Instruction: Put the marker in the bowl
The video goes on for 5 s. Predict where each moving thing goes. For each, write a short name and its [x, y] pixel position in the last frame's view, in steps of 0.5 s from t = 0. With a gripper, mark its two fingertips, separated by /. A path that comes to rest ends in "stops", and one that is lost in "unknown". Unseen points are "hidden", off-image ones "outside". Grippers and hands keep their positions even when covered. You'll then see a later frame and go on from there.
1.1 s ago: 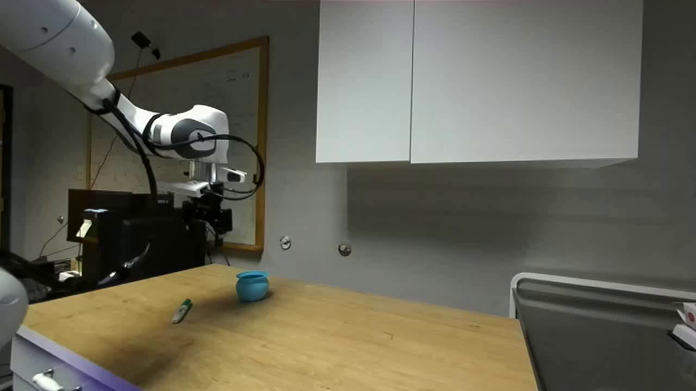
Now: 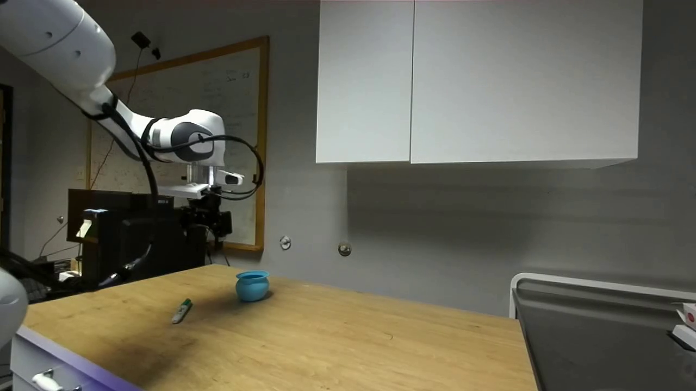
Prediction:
green-capped marker: [182, 311] [182, 311] [182, 311] [182, 311] [183, 311] [187, 307] [195, 292] [213, 263] [237, 244] [252, 244] [253, 257]
gripper: [218, 249]/[192, 244] [211, 270]/[181, 271] [203, 288]/[170, 289] [204, 302]/[170, 302] [197, 311]/[175, 311] [192, 312]/[183, 312] [201, 293]/[193, 293] [218, 261]/[211, 262] [244, 239]/[239, 240] [256, 242]/[252, 243] [255, 258]/[251, 258]

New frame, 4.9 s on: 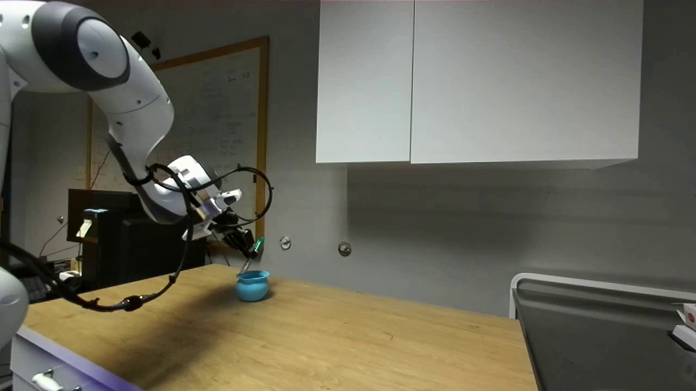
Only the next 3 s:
green-capped marker: [252, 255] [255, 261] [259, 263] [261, 269] [262, 273] stops
gripper: [255, 255]/[251, 256] [257, 261]/[253, 261] [262, 262]/[258, 263] [264, 270]/[260, 270] [266, 269]/[258, 270] [267, 266]/[253, 267] [266, 263]/[251, 264]

